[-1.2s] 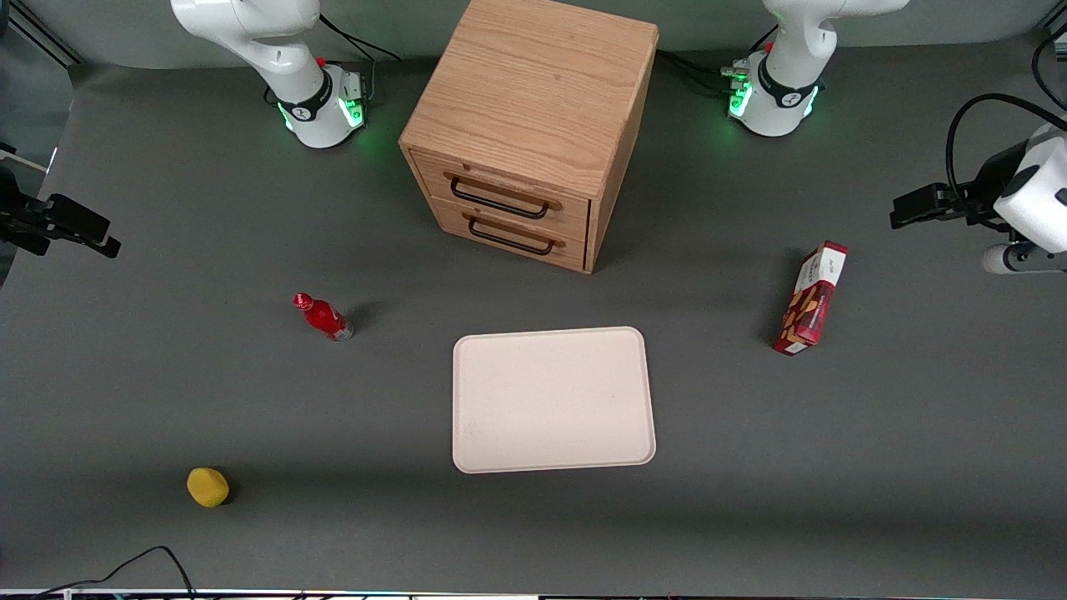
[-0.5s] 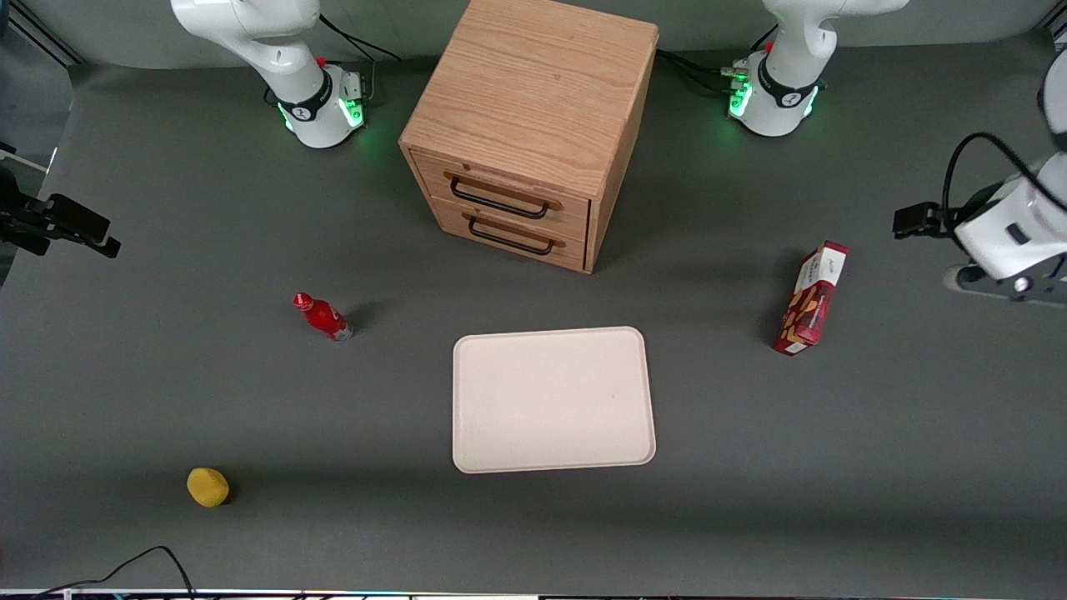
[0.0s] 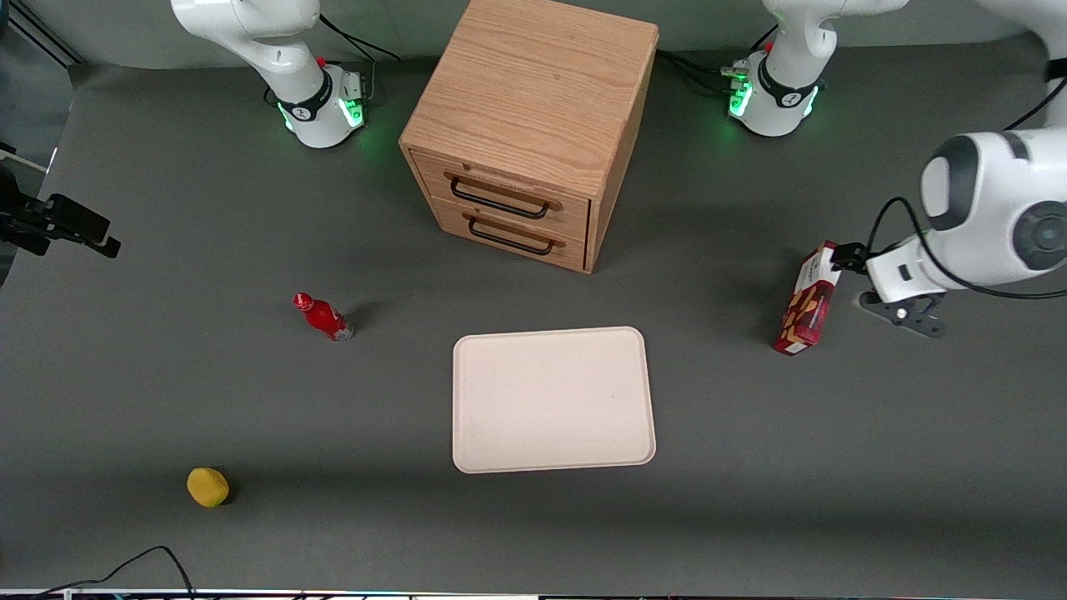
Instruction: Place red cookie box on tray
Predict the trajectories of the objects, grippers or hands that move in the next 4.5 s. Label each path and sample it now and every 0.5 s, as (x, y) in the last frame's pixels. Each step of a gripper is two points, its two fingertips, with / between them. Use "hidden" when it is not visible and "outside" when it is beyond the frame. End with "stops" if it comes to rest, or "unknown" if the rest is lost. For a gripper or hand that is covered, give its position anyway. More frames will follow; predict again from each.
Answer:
red cookie box: (810, 298) (826, 295) (842, 292) (856, 288) (791, 283) (713, 314) (648, 374) (633, 388) stops
gripper: (837, 267)/(885, 287) (800, 283)/(838, 299) (807, 295)/(817, 299) (854, 282)/(864, 285) (852, 256)/(863, 256) (695, 312)/(705, 312) (634, 377)/(643, 375) (620, 386)/(651, 382) (658, 354)/(711, 344) (853, 241)/(924, 239)

